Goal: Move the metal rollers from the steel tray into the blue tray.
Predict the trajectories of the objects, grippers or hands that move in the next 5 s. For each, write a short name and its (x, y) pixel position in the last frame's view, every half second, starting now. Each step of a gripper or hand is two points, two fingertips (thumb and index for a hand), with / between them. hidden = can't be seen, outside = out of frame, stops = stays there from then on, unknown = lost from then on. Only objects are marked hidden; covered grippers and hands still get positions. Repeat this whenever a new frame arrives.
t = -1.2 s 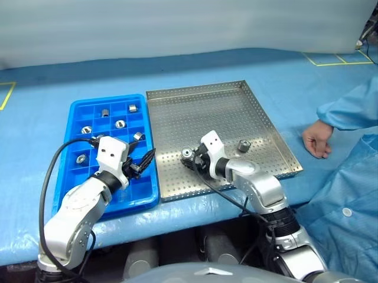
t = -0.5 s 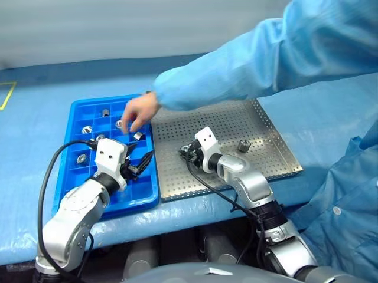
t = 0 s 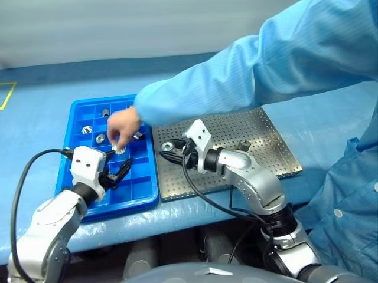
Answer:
metal roller: (168, 147) (124, 172) (128, 184) (131, 187) (128, 187) (128, 187) (130, 187) (132, 186) (134, 185) (131, 186) (126, 188)
metal roller: (119, 148) (210, 139) (213, 141) (214, 141) hidden hidden hidden hidden (133, 147) (130, 149) hidden
metal roller: (244, 146) (249, 149) (252, 150) (251, 150) (247, 148) (247, 148) (250, 150) (254, 152) (258, 153) hidden hidden
left gripper: (115, 151)/(132, 158) (74, 158)/(96, 163) (99, 152)/(119, 159) (122, 147)/(140, 155) (136, 144)/(153, 152) (133, 145)/(150, 153) (111, 152)/(129, 158) (89, 163)/(110, 166) (85, 163)/(107, 165) (121, 143)/(140, 149) (136, 142)/(153, 149)
right gripper: (159, 153)/(167, 141) (116, 180)/(123, 166) (139, 162)/(150, 147) (168, 144)/(180, 129) (194, 145)/(206, 133) (200, 146)/(211, 136) (176, 147)/(187, 138) (146, 150)/(157, 141) (143, 149)/(156, 141) (217, 144)/(233, 133) (231, 146)/(246, 137)
human hand on the right: (119, 149)/(113, 144) (214, 139)/(203, 136) (295, 140)/(285, 141) (348, 145)/(343, 150) (342, 141)/(337, 147) (341, 147)/(334, 150) (343, 151)/(338, 153) (347, 155)/(343, 158) (350, 158)/(346, 161) (347, 153)/(343, 157) (338, 148)/(334, 150)

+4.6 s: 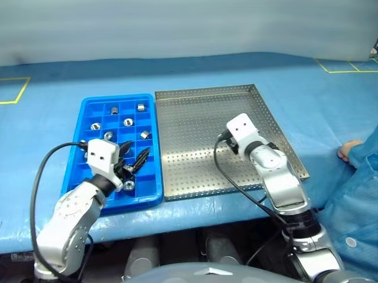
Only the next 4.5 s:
metal roller: (129, 187) (125, 189) (123, 190) (122, 190) (121, 191) (124, 190) (129, 187) (127, 188) stops
metal roller: hidden hidden (243, 146) (226, 140) (209, 133) (177, 139) (146, 158) (149, 163) hidden (143, 164)
left gripper: (132, 141)/(149, 147) (138, 143)/(154, 149) (142, 144)/(157, 151) (134, 144)/(150, 151) (127, 144)/(143, 151) (114, 147)/(132, 152) (107, 147)/(127, 152) (128, 138)/(148, 147) (142, 134)/(166, 146) (138, 136)/(161, 147)
right gripper: (226, 143)/(242, 133) (232, 147)/(246, 139) (237, 150)/(250, 143) (220, 143)/(233, 136) (202, 135)/(215, 128) (170, 142)/(182, 133) (144, 153)/(155, 139) (170, 140)/(187, 124) (195, 138)/(214, 122) (190, 141)/(206, 123)
human hand on the right: (343, 151)/(338, 154) (337, 147)/(333, 149) (334, 143)/(329, 144) outside outside outside outside outside outside outside

